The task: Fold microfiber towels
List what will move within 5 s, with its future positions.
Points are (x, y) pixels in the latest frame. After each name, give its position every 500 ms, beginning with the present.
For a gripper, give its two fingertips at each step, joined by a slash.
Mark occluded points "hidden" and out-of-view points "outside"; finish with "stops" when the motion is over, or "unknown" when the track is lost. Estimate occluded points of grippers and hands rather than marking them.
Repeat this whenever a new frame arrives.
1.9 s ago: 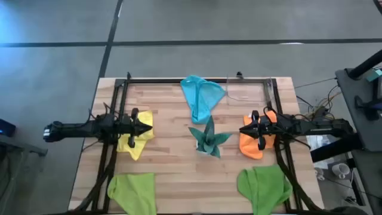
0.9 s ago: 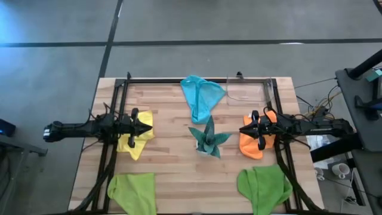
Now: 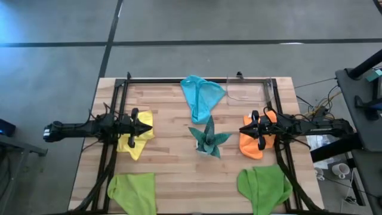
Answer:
blue microfiber towel: (201, 97) (201, 97) (201, 97) (201, 97) (201, 97) (201, 97) (201, 97) (201, 98) (201, 98) (197, 103) (191, 112)
robot's left gripper: (154, 129)/(154, 129) (154, 129)/(154, 129) (154, 129)/(154, 129) (151, 123)/(151, 123) (155, 111)/(155, 112) (164, 113)/(166, 118) (162, 114)/(163, 118) (162, 113)/(163, 118) (162, 114)/(164, 119) (159, 116)/(161, 120) (156, 115)/(159, 119)
robot's right gripper: (239, 131)/(239, 130) (239, 131)/(239, 130) (239, 131)/(239, 130) (238, 116)/(238, 115) (201, 89)/(202, 85) (186, 96)/(189, 89) (184, 114)/(188, 106) (191, 123)/(195, 116) (198, 123)/(200, 117) (190, 114)/(190, 114) (179, 131)/(179, 131)

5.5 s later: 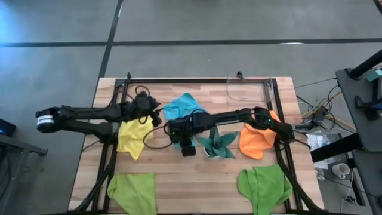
blue microfiber towel: (185, 120) (185, 120) (178, 121) (173, 121) (174, 120) (178, 117) stops
robot's left gripper: (161, 104)/(163, 108) (181, 101)/(182, 105) (160, 110)/(162, 114) (155, 105)/(158, 109) (150, 114)/(153, 116) (149, 114)/(152, 117) (154, 114)/(156, 118) (149, 116)/(151, 120) (150, 117)/(152, 120) (152, 117)/(155, 120) (154, 118)/(154, 118)
robot's right gripper: (181, 143)/(180, 139) (188, 122)/(189, 113) (196, 122)/(196, 113) (181, 110)/(182, 101) (175, 123)/(175, 115) (197, 95)/(199, 87) (190, 118)/(190, 110) (190, 123)/(190, 115) (192, 123)/(192, 115) (193, 123)/(193, 114) (192, 120)/(193, 111)

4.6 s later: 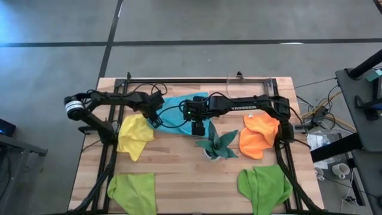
blue microfiber towel: (181, 115) (180, 115) (179, 114) (179, 112) (177, 108) (177, 107) (177, 106) (177, 107) (176, 105) (175, 103) (175, 99)
robot's left gripper: (153, 117)/(156, 120) (154, 116)/(154, 116) (151, 111)/(151, 111) (149, 99)/(149, 99) (143, 93)/(143, 93) (142, 97)/(142, 97) (142, 95)/(142, 95) (142, 106)/(142, 106) (144, 98)/(144, 98) (146, 93)/(146, 93) (142, 86)/(142, 86)
robot's right gripper: (193, 122)/(193, 114) (193, 119)/(193, 111) (191, 125)/(192, 115) (186, 128)/(187, 118) (185, 135)/(186, 125) (183, 138)/(183, 129) (192, 130)/(192, 130) (205, 118)/(205, 118) (204, 104)/(204, 104) (202, 99)/(202, 99) (203, 94)/(203, 94)

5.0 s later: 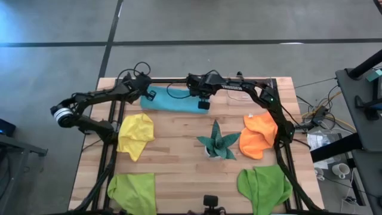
blue microfiber towel: (175, 99) (175, 99) (175, 104) (175, 109) (175, 114) (175, 113) (174, 112) (173, 110) (174, 110) (176, 109) (183, 109)
robot's left gripper: (142, 86)/(142, 86) (142, 86)/(142, 86) (147, 92)/(147, 92) (147, 99)/(150, 102) (147, 109)/(150, 113) (145, 113)/(147, 116) (150, 113)/(153, 117) (142, 106)/(145, 109) (146, 108)/(148, 112) (148, 110)/(150, 114) (160, 122)/(160, 126)
robot's right gripper: (204, 94)/(204, 94) (202, 91)/(202, 91) (204, 92)/(205, 88) (188, 105)/(190, 99) (188, 117)/(190, 110) (189, 118)/(191, 112) (193, 100)/(195, 94) (164, 125)/(165, 118) (161, 138)/(160, 128) (162, 133)/(161, 132) (187, 132)/(187, 132)

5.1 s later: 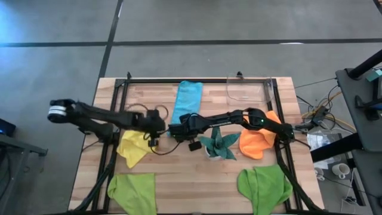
blue microfiber towel: (186, 109) (187, 110) (188, 112) (187, 114) (186, 114) (184, 114) (182, 114) (180, 117) (179, 120) (178, 122) (176, 116)
robot's left gripper: (164, 128)/(163, 133) (172, 134)/(172, 139) (176, 133)/(176, 141) (178, 137)/(177, 146) (177, 137)/(177, 146) (179, 139)/(180, 147) (170, 136)/(170, 136) (167, 148)/(167, 148) (166, 124)/(166, 124) (168, 116)/(168, 116) (168, 108)/(168, 108)
robot's right gripper: (189, 132)/(189, 132) (192, 132)/(192, 132) (193, 131)/(193, 131) (193, 131)/(193, 131) (194, 131)/(194, 131) (194, 131)/(194, 131) (191, 132)/(191, 132) (184, 153)/(184, 153) (184, 128)/(184, 128) (186, 115)/(186, 115) (183, 108)/(184, 105)

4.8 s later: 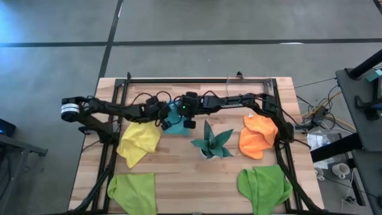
blue microfiber towel: (177, 118) (175, 114) (175, 113) (171, 122) (167, 127) (168, 127) (168, 129) (168, 128) (169, 123) stops
robot's left gripper: (168, 111)/(168, 111) (166, 100)/(168, 103) (170, 109)/(173, 115) (166, 128)/(168, 134) (158, 125)/(159, 132) stops
robot's right gripper: (184, 111)/(184, 110) (184, 102)/(186, 97) (182, 104)/(184, 98) (183, 107)/(185, 102) (171, 117)/(173, 112) (172, 117)/(174, 112) (172, 120)/(172, 117) (172, 118)/(172, 118) (172, 105)/(172, 105) (173, 108)/(173, 107) (172, 109)/(173, 103)

